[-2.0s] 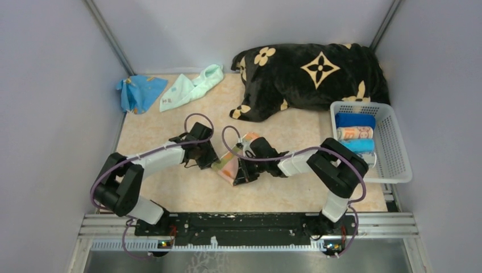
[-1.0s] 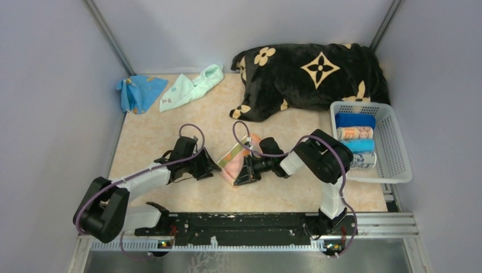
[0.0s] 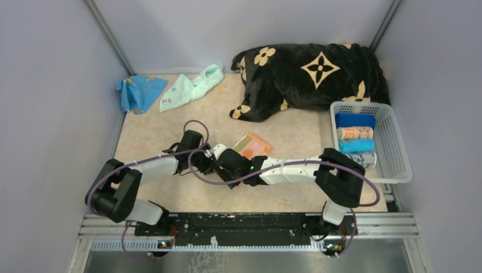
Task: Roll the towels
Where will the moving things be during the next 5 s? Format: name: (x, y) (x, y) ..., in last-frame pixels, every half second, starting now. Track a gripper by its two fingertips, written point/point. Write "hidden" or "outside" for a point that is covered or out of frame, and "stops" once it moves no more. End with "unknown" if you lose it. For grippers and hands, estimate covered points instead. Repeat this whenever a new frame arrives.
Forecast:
robot's left gripper: (219, 170)/(224, 166) (219, 170)/(224, 166) (221, 169)/(225, 166) (212, 169)/(222, 162) (201, 176)/(214, 167) (210, 178)/(219, 170) (216, 175)/(222, 170) (217, 175)/(222, 170) (217, 174)/(222, 170) (216, 173)/(222, 167) (203, 176)/(214, 166)

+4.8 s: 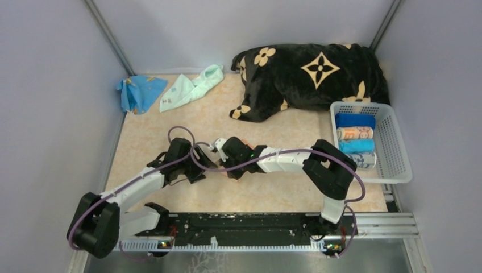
orange dotted towel: (236, 158) (235, 161) (234, 164) hidden (234, 164) (234, 164) (234, 164) (234, 163) (233, 166) stops
robot's left gripper: (206, 176)/(217, 166) (205, 178)/(215, 169) (214, 173)/(221, 167) (215, 172)/(222, 166) (216, 172)/(222, 165) (217, 172)/(223, 165) (217, 172)/(223, 165) (217, 171)/(223, 165) (206, 171)/(217, 161) (207, 177)/(217, 167) (214, 174)/(222, 166)
robot's right gripper: (230, 175)/(230, 175) (227, 179)/(227, 179) (229, 178)/(230, 178) (229, 170)/(235, 166) (229, 179)/(234, 170) (230, 180)/(234, 172) (223, 181)/(228, 171) (227, 179)/(232, 170) (230, 173)/(231, 171) (228, 177)/(229, 177) (230, 173)/(233, 173)

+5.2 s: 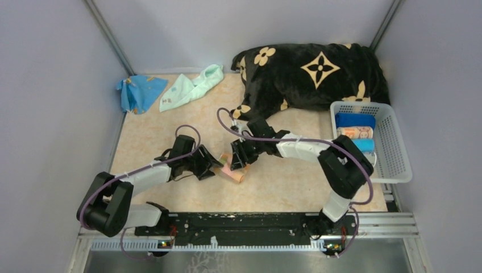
orange dotted towel: (232, 168) hidden hidden (229, 166) (229, 167) (229, 167) (230, 167) (230, 167) (230, 166) (250, 162) (299, 143)
robot's left gripper: (214, 173)/(222, 165) (215, 172)/(223, 164) (212, 172)/(222, 162) (209, 177)/(219, 167) (217, 171)/(223, 164) (220, 170)/(225, 163) (219, 170)/(225, 164) (220, 170)/(225, 164) (219, 170)/(224, 163) (200, 170)/(209, 160) (175, 130)/(191, 121)
robot's right gripper: (231, 169)/(237, 165) (229, 179)/(235, 167) (232, 174)/(233, 170) (228, 173)/(229, 172) (229, 172)/(232, 172) (229, 173)/(239, 164) (226, 173)/(235, 163) (226, 175)/(234, 164) (229, 172)/(232, 168) (244, 170)/(247, 167) (293, 139)/(297, 139)

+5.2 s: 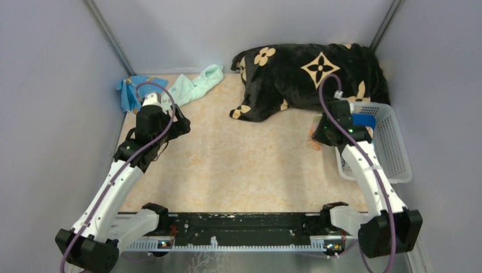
orange dotted towel: (319, 134) (353, 150) (356, 162) (356, 165) (355, 167) (355, 168) (356, 169) (357, 170) stops
robot's right gripper: (315, 136)/(319, 137) (367, 156)/(370, 160) (364, 166)/(366, 169) (355, 171)/(357, 175) (352, 168)/(354, 172) (349, 159)/(356, 175) (347, 162)/(352, 177) (348, 160)/(355, 180) (354, 159)/(361, 180) (360, 147)/(371, 168) (315, 120)/(333, 130)

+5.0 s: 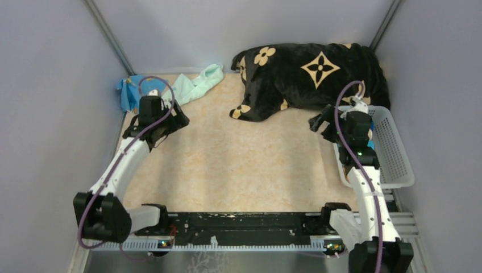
mint green towel: (191, 88) (191, 88) (196, 99) (208, 123) (216, 141) (222, 153) (228, 164) stops
robot's left gripper: (171, 128)/(187, 120) (171, 103)/(183, 95) (176, 101)/(187, 93) (220, 152)/(231, 144) (214, 154)/(229, 147) (198, 152)/(212, 145) (229, 189)/(242, 183) (214, 157)/(230, 152) (186, 131)/(202, 128) (182, 129)/(197, 128) (188, 130)/(196, 129)
robot's right gripper: (312, 120)/(329, 129) (268, 132)/(285, 129) (259, 140)/(275, 135) (256, 148)/(272, 142) (252, 162)/(266, 157) (246, 173)/(256, 170) (280, 160)/(286, 159) (286, 155)/(295, 154) (290, 157)/(297, 156) (290, 156)/(292, 156) (291, 156)/(291, 156)

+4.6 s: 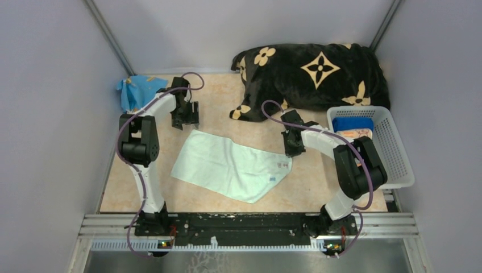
mint green towel: (229, 166) (229, 166) (229, 166) (229, 166) (229, 166) (229, 166) (235, 140) (241, 120) (238, 161) (245, 157) (245, 149)
robot's left gripper: (182, 129)/(197, 127) (188, 131)/(197, 130) (187, 131)/(196, 130) (187, 130)/(195, 129) (190, 133)/(196, 132) (191, 133)/(195, 133) (193, 131)/(193, 131) (172, 105)/(172, 105) (163, 128)/(163, 128) (187, 135)/(187, 135) (189, 120)/(189, 120)
robot's right gripper: (291, 156)/(291, 156) (291, 156)/(291, 156) (291, 156)/(291, 156) (291, 156)/(291, 156) (291, 156)/(291, 156) (291, 156)/(291, 156) (295, 150)/(295, 150) (312, 112)/(312, 112) (314, 136)/(315, 135) (302, 132)/(303, 132) (302, 119)/(302, 119)

